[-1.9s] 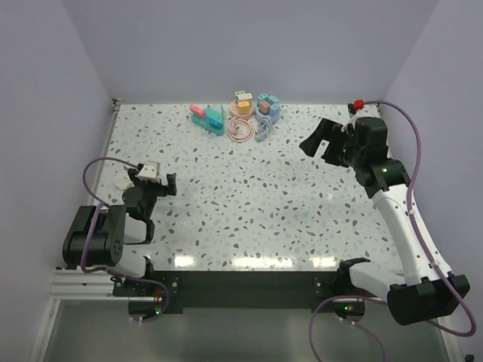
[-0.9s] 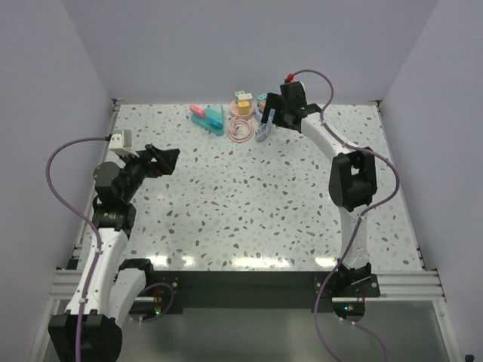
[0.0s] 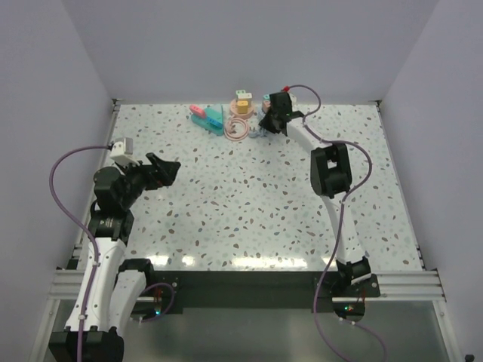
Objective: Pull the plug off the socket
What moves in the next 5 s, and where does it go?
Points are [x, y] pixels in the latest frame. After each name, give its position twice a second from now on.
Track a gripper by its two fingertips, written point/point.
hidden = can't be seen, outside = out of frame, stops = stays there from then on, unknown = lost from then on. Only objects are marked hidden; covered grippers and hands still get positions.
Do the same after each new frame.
blue round socket: [271, 115] [275, 153] [248, 196] [239, 195] [236, 192] [237, 192] [237, 192] [238, 191] [236, 194] [238, 199] [241, 200]
teal plug: [267, 99] [272, 138] [240, 183] [231, 181] [228, 180] hidden hidden [229, 179] [227, 183] [226, 188] [227, 189]
pinkish brown plug: [268, 106] [272, 147] [246, 192] [237, 191] [234, 188] [235, 188] [235, 187] [236, 186] [233, 191] [232, 197] [233, 199]
light teal plug: hidden [281, 140] [252, 181] [243, 180] [239, 176] [241, 174] [241, 174] [241, 174] [239, 179] [238, 184] [238, 185]
robot's left gripper: [157, 165]/[178, 163] [168, 179]/[188, 175] [194, 189]/[212, 189] [200, 187]/[219, 185] [207, 166]/[229, 170] [219, 170]/[239, 179] [228, 173]/[238, 178] [229, 174]/[235, 176] [226, 178]/[232, 180] [226, 183]/[231, 184] [227, 184]/[232, 185]
robot's right gripper: [262, 126]/[265, 127] [270, 169]/[275, 170] [250, 215]/[255, 215] [243, 213]/[248, 212] [242, 209]/[247, 208] [244, 207]/[249, 206] [245, 206]/[250, 205] [247, 206]/[252, 205] [243, 204]/[262, 205] [246, 185]/[260, 194] [241, 189]/[252, 201]

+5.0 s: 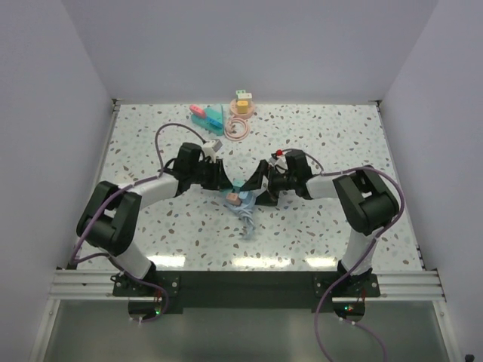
blue round socket: [241, 200] [239, 201] [243, 190] [260, 173] [265, 161] [263, 172] [262, 190] [260, 204] [258, 209] stops
teal plug: [227, 189] [225, 190] [222, 191] [224, 202] [231, 218] [230, 223] stops
pinkish brown plug: [233, 199] [231, 199] [234, 187] [251, 169] [255, 158] [254, 170] [253, 188] [252, 203] [252, 209] stops
light teal plug: [239, 186] [236, 186] [240, 174] [258, 158] [263, 146] [260, 156] [257, 174] [252, 189] hidden hidden hidden
blue plug: [245, 195] [244, 195] [247, 185] [264, 168] [269, 156] [267, 167] [265, 184] [263, 197] [262, 203] stops
robot's left gripper: [227, 185]/[232, 185] [225, 185]/[230, 185] [223, 170]/[229, 171] [223, 182]/[228, 183] [231, 213]/[236, 213] [222, 209]/[238, 207] [227, 180]/[243, 194] [244, 192]/[250, 215] [251, 195]/[255, 211] [254, 203]/[255, 209] [253, 210]/[255, 217]
robot's right gripper: [240, 190]/[252, 202] [237, 193]/[246, 202] [238, 190]/[248, 198] [253, 173]/[262, 184] [261, 151]/[270, 163] [261, 162]/[272, 172] [258, 185]/[269, 193] [254, 196]/[265, 204] [252, 201]/[263, 209] stops

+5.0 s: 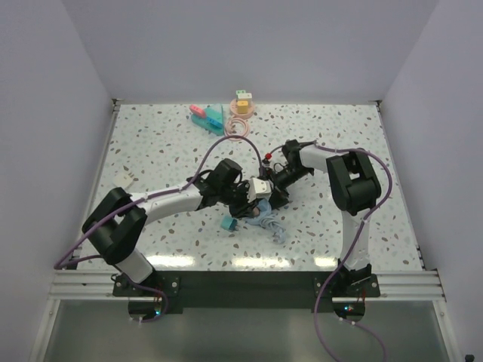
blue round socket: [259, 212] [256, 213] [256, 210] [257, 209] [258, 209] [258, 210] [255, 213] [254, 215] [249, 215] [249, 213] [246, 206]
teal plug: [229, 223] [229, 223] [229, 223] [224, 233] [220, 241] stops
pinkish brown plug: [254, 211] [251, 211] [241, 209] [231, 221] [226, 231] stops
light teal plug: hidden hidden [249, 194] [249, 193] [249, 193] [250, 193] [245, 197] [246, 197] [241, 193] [229, 182] hidden
blue plug: [263, 204] [261, 206] [259, 202] [260, 201] [261, 200] [262, 202] [260, 206] [260, 207] [255, 207] [255, 205] [252, 200]
robot's left gripper: [253, 210]/[254, 217] [250, 208]/[251, 216] [247, 201]/[249, 208] [228, 213]/[232, 219] [232, 191]/[244, 212] [243, 193]/[250, 214] [248, 195]/[252, 211] [248, 200]/[249, 207] [235, 187]/[238, 193] [221, 191]/[225, 196] [212, 197]/[228, 210]
robot's right gripper: [253, 203]/[264, 211] [251, 204]/[263, 213] [251, 202]/[264, 210] [254, 198]/[267, 206] [254, 199]/[266, 206] [253, 202]/[266, 208] [251, 206]/[263, 211] [251, 208]/[263, 212] [248, 209]/[261, 213] [247, 206]/[259, 213] [243, 198]/[256, 206]

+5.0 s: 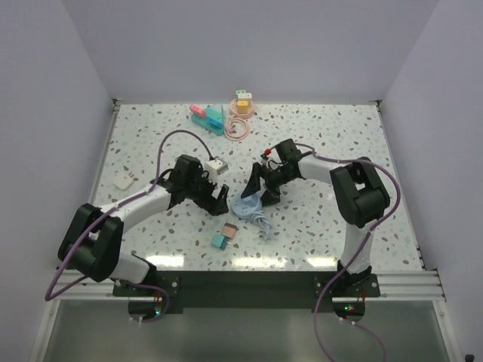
blue round socket: [246, 206] [247, 205] [245, 205] [248, 202] [251, 202] [255, 204] [262, 206] [265, 207] [263, 207] [258, 205] [271, 164]
blue plug: [251, 199] [252, 198] [251, 198] [251, 195] hidden hidden hidden hidden hidden [240, 172] [225, 206]
robot's left gripper: [212, 197]/[228, 210] [232, 198]/[249, 208] [230, 193]/[250, 201] [245, 188]/[266, 197] [256, 198]/[262, 202] [254, 202]/[259, 207] [261, 203]/[265, 209] [262, 205]/[266, 212] [258, 201]/[262, 207] [238, 171]/[243, 178] [220, 211]/[226, 215]
robot's right gripper: [244, 198]/[256, 206] [242, 194]/[255, 205] [244, 193]/[259, 209] [272, 177]/[286, 196] [274, 183]/[289, 201] [268, 188]/[283, 203] [259, 181]/[270, 196] [253, 190]/[265, 202] [256, 201]/[260, 204] [254, 201]/[258, 205] [268, 159]/[272, 163]

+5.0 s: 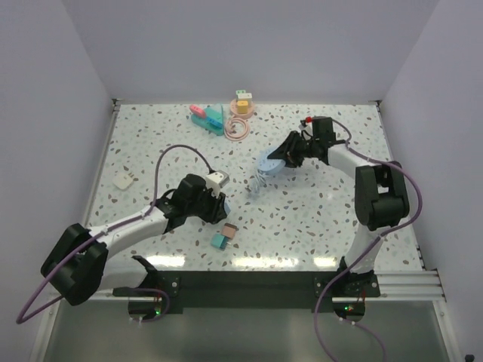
blue round socket: [272, 161] [273, 134] [278, 117] [285, 122] [285, 122] [280, 119] [274, 116] stops
pink round socket: [242, 109] [242, 109] [242, 109] [242, 109] [242, 109] [242, 109] [242, 109] [242, 111] [242, 113] [241, 116] [247, 146]
blue plug: [224, 209] [221, 215] stops
yellow plug: [242, 106] [242, 106] [242, 106] [242, 106] [242, 106] [242, 106] [242, 106] [243, 108] [243, 110] [244, 113] [253, 144]
green plug: [241, 94] [241, 94] [241, 94] [241, 94] [241, 94] [241, 94] [241, 94] [240, 96] [239, 99] [238, 102] [244, 132]
white plug: [244, 98] [244, 98] [244, 98] [244, 98] [244, 98] [244, 98] [244, 98] [244, 99] [244, 101] [244, 104] [251, 134]
robot's left gripper: [220, 211]/[226, 215] [209, 213]/[229, 221] [213, 186]/[236, 192] [197, 167]/[222, 169] [197, 165]/[221, 166] [194, 163]/[218, 163] [190, 159]/[214, 158] [188, 157]/[212, 155] [185, 168]/[208, 165] [182, 170]/[205, 166] [184, 172]/[207, 168]
robot's right gripper: [268, 159]/[272, 163] [273, 134]/[275, 139] [275, 100]/[280, 118] [302, 102]/[315, 120] [298, 138]/[298, 138] [283, 123]/[283, 123] [276, 113]/[284, 120] [239, 134]/[250, 137] [239, 131]/[253, 135] [245, 134]/[248, 135] [264, 169]/[266, 169]

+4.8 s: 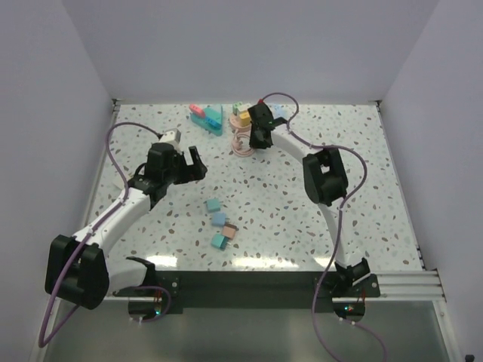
pink round socket: [241, 121] [257, 182] [262, 200] [263, 200] [263, 200] [263, 198] stops
yellow plug: [245, 118] [265, 182] [270, 201] [270, 201] hidden hidden hidden [229, 208] [231, 203] stops
green plug: [238, 108] [254, 168] [258, 185] [258, 186] [257, 187] [257, 187] hidden hidden [254, 182] stops
white plug: [244, 109] [262, 172] [266, 191] [266, 192] hidden hidden [263, 186] stops
robot's left gripper: [182, 172]/[205, 168] [195, 174]/[216, 173] [225, 169]/[245, 174] [225, 183]/[244, 187] [227, 183]/[245, 185] [232, 186]/[249, 188] [204, 162]/[226, 161] [191, 164]/[213, 161] [194, 160]/[215, 158] [200, 173]/[220, 171] [212, 178]/[230, 177]
robot's right gripper: [254, 148]/[256, 148] [280, 215]/[293, 213] [270, 193]/[294, 192] [268, 198]/[289, 193] [264, 206]/[274, 201] [260, 189]/[271, 185] [249, 190]/[259, 186] [226, 211]/[235, 206] [222, 203]/[243, 191] [260, 171]/[284, 162] [253, 184]/[274, 175]

